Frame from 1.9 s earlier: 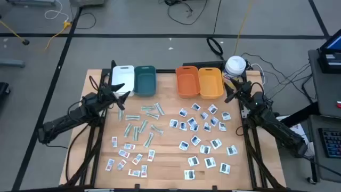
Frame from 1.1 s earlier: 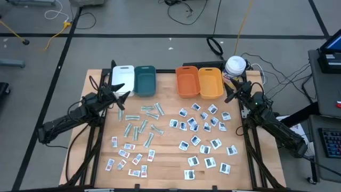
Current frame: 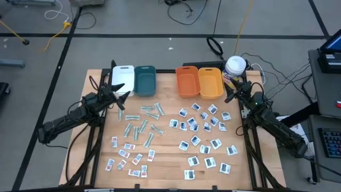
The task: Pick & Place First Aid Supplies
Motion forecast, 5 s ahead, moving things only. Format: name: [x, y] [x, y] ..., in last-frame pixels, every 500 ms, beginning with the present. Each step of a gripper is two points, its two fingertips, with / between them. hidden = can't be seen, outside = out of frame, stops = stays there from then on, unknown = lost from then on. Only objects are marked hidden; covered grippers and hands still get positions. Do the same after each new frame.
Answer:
robot's right gripper: [224, 84]/[230, 80] [224, 84]/[230, 80] [224, 84]/[230, 80] [224, 84]/[230, 80] [225, 83]/[230, 80] [229, 78]/[234, 74] [226, 73]/[232, 69] [223, 82]/[228, 77] [227, 94]/[232, 89] [229, 99]/[235, 95] [230, 113]/[236, 109]

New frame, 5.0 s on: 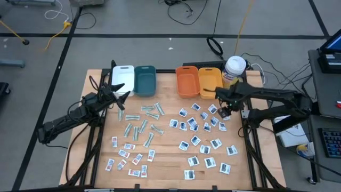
small white and blue packet: [226, 116] [226, 116] hidden hidden hidden hidden hidden hidden [210, 90] stops
robot's right gripper: [230, 113]/[236, 109] [227, 117]/[233, 112] [224, 116]/[229, 112] [226, 115]/[227, 114] [225, 110]/[225, 110] [220, 103]/[221, 103] [214, 91]/[214, 90] [212, 84]/[212, 83] [210, 88]/[210, 88] [209, 88]/[213, 85] [213, 86]/[218, 83]

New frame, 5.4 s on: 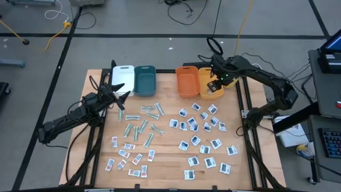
small white and blue packet: [222, 126] [222, 126] [222, 126] [222, 126] [222, 126] [222, 127] [222, 127] hidden hidden hidden [213, 89]
robot's right gripper: [218, 86]/[223, 83] [222, 99]/[227, 96] [223, 117]/[228, 114] [223, 119]/[228, 116] [220, 125]/[225, 122] [222, 126]/[224, 125] [219, 126]/[219, 126] [217, 119]/[217, 119] [219, 111]/[219, 111] [216, 101]/[217, 101] [212, 88]/[212, 88]

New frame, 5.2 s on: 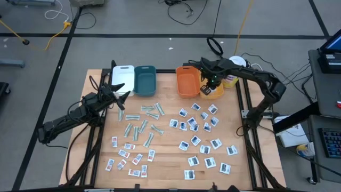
robot's right gripper: [212, 86]/[212, 86] [210, 89]/[210, 89] [210, 87]/[214, 84] [210, 90]/[214, 86] [220, 93]/[224, 89] [222, 115]/[226, 110] [225, 135]/[230, 131] [218, 141]/[224, 138] [216, 142]/[222, 138] [214, 143]/[220, 139] [216, 142]/[218, 140]

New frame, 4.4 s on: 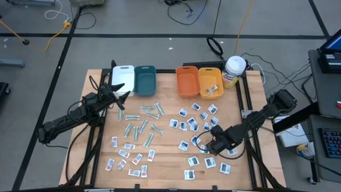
square white and black packet: hidden hidden hidden [215, 135] [215, 131] [215, 123] [213, 108] hidden hidden hidden hidden
robot's right gripper: [214, 143]/[219, 140] [215, 142]/[218, 140] [218, 141]/[218, 140] [215, 137]/[215, 137] [218, 126]/[218, 126] [215, 119]/[215, 119] [214, 99]/[214, 99] [212, 85]/[212, 84] [211, 83]/[212, 83] [210, 86]/[212, 82] [213, 85]/[217, 81]

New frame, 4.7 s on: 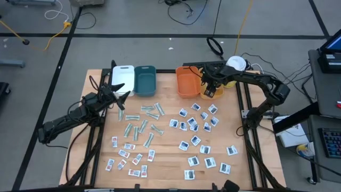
robot's right gripper: [211, 86]/[213, 81] [215, 90]/[219, 86] [217, 101]/[220, 97] [216, 120]/[218, 114] [221, 137]/[223, 130] [228, 147]/[231, 141] [230, 151]/[234, 146] [228, 151]/[232, 147] [229, 150]/[229, 150] [226, 147]/[226, 147] [223, 131]/[223, 131]

